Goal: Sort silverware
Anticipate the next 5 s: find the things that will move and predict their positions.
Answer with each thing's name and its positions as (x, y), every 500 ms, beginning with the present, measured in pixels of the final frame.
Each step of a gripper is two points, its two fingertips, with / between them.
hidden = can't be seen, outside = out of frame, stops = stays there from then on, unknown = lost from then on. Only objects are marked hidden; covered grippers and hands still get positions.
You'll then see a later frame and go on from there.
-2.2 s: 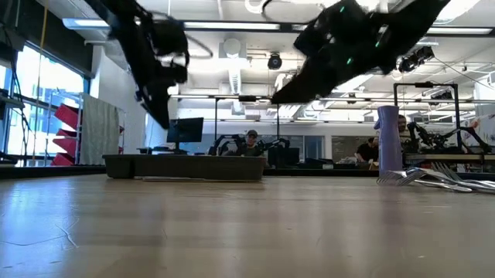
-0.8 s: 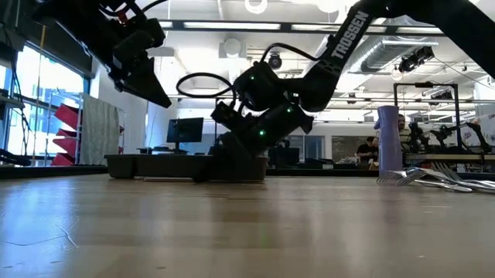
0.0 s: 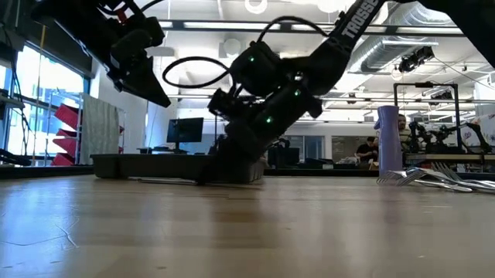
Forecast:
dark gray cutlery tray: (177, 168) (186, 168) (186, 169) (186, 169) (186, 169) (194, 169) stops
robot's left gripper: (170, 105)/(170, 105) (170, 105)/(170, 105) (170, 105)/(171, 105) (170, 105)/(170, 105) (170, 105)/(170, 105) (170, 105)/(170, 105) (169, 106)/(170, 106) (170, 106)/(170, 105) (170, 106)/(170, 105) (166, 97)/(166, 97) (162, 96)/(162, 96)
robot's right gripper: (199, 179)/(200, 179) (219, 170)/(221, 169) (197, 156)/(203, 155) (202, 177)/(202, 177) (207, 191)/(207, 191) (211, 179)/(211, 179) (202, 156)/(202, 156) (211, 155)/(211, 155) (197, 144)/(197, 144) (187, 158)/(187, 158) (179, 168)/(179, 168)

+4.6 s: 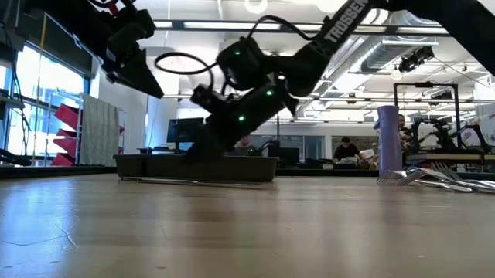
silver table knife: (184, 181) (184, 180) (182, 180) (171, 181) stops
robot's left gripper: (164, 96)/(164, 96) (162, 96)/(162, 96) (162, 96)/(162, 96) (162, 96)/(162, 96) (162, 95)/(162, 95) (162, 91)/(163, 91) (150, 98)/(150, 98) (154, 94)/(154, 94) stops
robot's right gripper: (182, 159)/(182, 159) (180, 169)/(180, 169) (182, 179)/(182, 179) (168, 185)/(168, 185) (152, 153)/(152, 153) (171, 123)/(171, 123) (192, 130)/(192, 130) (196, 160)/(191, 160) (202, 192)/(198, 189) (205, 208)/(204, 206) (200, 193)/(199, 191)

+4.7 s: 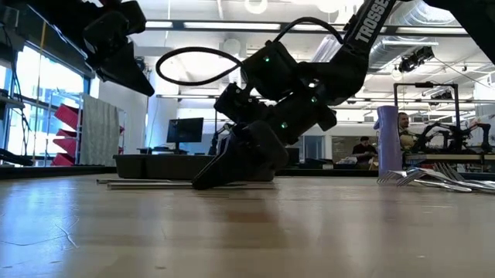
silver table knife: (191, 186) (192, 186) (193, 186) (198, 174) (203, 158) (205, 153) (207, 151) (210, 130) (211, 121) (206, 143) hidden
robot's left gripper: (154, 94)/(154, 94) (155, 93)/(155, 93) (155, 93)/(155, 93) (154, 92)/(153, 91) (157, 124)/(152, 123) (167, 158)/(160, 160) (161, 162)/(160, 162) (182, 122)/(182, 122) (182, 121)/(182, 121) (192, 148)/(192, 149) (193, 131)/(193, 132)
robot's right gripper: (205, 199)/(203, 197) (192, 196)/(192, 194) (192, 217)/(192, 216) (193, 166)/(194, 166) (193, 148)/(193, 148) (193, 149)/(193, 149) (196, 149)/(197, 148) (268, 58)/(271, 58) (291, 50)/(293, 50) (291, 50)/(293, 50) (283, 48)/(282, 50)

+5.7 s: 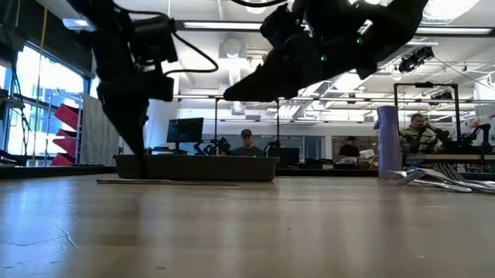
silver table knife: (169, 182) (175, 183) (196, 185) (196, 185) (195, 185) (198, 181) (215, 158) (222, 181) (222, 181) (230, 183) (226, 185)
robot's left gripper: (142, 155)/(141, 154) (141, 181)/(141, 182) (184, 143)/(184, 143) (151, 100)/(151, 99) (132, 94)/(132, 94) (128, 94)/(128, 94) (153, 104)/(152, 101) (162, 135)/(162, 137) (179, 170)/(181, 174) (175, 195)/(175, 195) (217, 159)/(217, 159)
robot's right gripper: (227, 93)/(225, 96) (219, 82)/(218, 86) (217, 111)/(215, 114) (164, 177)/(169, 175) (175, 202)/(178, 200) (175, 216)/(176, 215) (189, 140)/(189, 140) (198, 144)/(198, 144) (217, 124)/(217, 124) (232, 148)/(232, 148) (248, 161)/(248, 161)

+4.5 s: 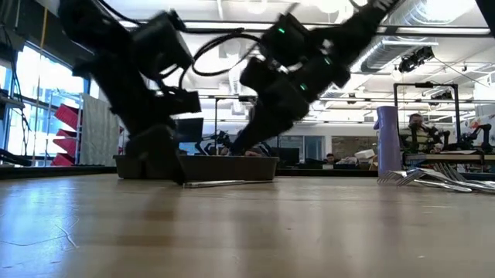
silver table knife: (230, 183) (226, 185) (223, 187) (208, 188) (190, 188) (180, 188) (196, 188) (204, 164) (206, 161) (206, 151) (203, 134)
robot's left gripper: (175, 195)/(175, 195) (217, 159)/(217, 159) (212, 190)/(212, 190) (165, 167)/(165, 167) (126, 161)/(126, 161) (115, 198)/(115, 198) (133, 140)/(133, 139) (166, 141)/(159, 141) (157, 176)/(151, 181) (154, 172)/(153, 174) (176, 107)/(174, 110)
robot's right gripper: (232, 148)/(232, 148) (248, 161)/(248, 161) (251, 142)/(251, 142) (225, 134)/(223, 134) (191, 174)/(180, 173) (176, 216)/(171, 214) (176, 186)/(175, 186) (176, 159)/(176, 159) (175, 156)/(175, 156) (197, 139)/(194, 141) (288, 56)/(286, 55)

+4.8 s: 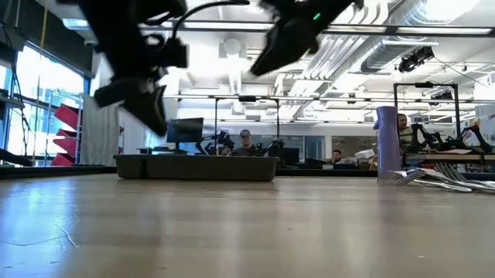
silver fork: (449, 180) (449, 180) (449, 180) (449, 180) (449, 180) (437, 182) (360, 108) (300, 55) (302, 56) (306, 50) (313, 47)
robot's left gripper: (166, 134)/(165, 136) (180, 116)/(178, 119) (185, 140)/(180, 145) (202, 105)/(203, 104) (211, 96)/(212, 88) (226, 109)/(229, 101) (271, 97)/(273, 87) (299, 42)/(304, 28) (297, 62)/(305, 53) (296, 62)/(304, 53) (295, 27)/(302, 16)
robot's right gripper: (256, 73)/(253, 72) (301, 42)/(300, 42) (304, 42)/(303, 41) (369, 78)/(361, 82) (463, 146)/(460, 150) (463, 198)/(464, 197) (326, 84)/(326, 84) (294, 57)/(294, 57) (296, 62)/(296, 62) (294, 52)/(294, 53) (303, 59)/(303, 59)

